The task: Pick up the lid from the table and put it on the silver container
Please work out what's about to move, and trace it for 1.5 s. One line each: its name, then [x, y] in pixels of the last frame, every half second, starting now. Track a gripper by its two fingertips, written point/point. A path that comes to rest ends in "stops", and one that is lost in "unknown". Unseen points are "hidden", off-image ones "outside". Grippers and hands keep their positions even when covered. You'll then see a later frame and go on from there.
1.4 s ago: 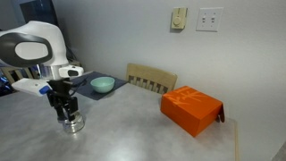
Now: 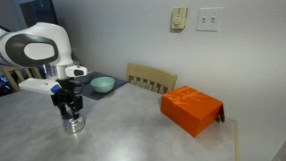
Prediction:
gripper: [76, 118]/[65, 115] [79, 119]/[68, 116] [84, 117]/[68, 115] [83, 112]/[67, 110]

